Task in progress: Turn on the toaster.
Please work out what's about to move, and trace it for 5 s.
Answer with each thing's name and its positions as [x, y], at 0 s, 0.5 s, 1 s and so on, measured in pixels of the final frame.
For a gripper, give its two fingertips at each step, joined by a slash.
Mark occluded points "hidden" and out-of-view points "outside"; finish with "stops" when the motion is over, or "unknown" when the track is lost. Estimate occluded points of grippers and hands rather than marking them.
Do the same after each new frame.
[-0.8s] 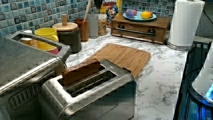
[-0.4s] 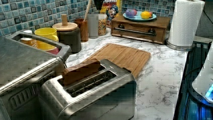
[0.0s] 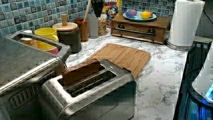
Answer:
brown toast slice: [82, 75] [82, 75] [82, 75] [82, 75] [82, 75] [82, 75] [82, 75] [82, 75] [82, 77] [81, 79] [81, 80]
black robot gripper: [97, 17]/[99, 17] [101, 32]/[103, 31] [112, 42]/[114, 41] [121, 46]/[122, 45] [129, 48]/[131, 47] [140, 57]/[141, 55] [149, 66]/[150, 64] [136, 66]/[137, 65] [129, 76]/[130, 75] [127, 79]/[129, 78] [126, 82]/[127, 80]

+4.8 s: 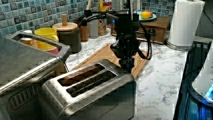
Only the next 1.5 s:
black robot gripper: [126, 81]/[128, 80] [125, 82]/[127, 81] [124, 83]/[126, 82] [123, 85]/[125, 83]

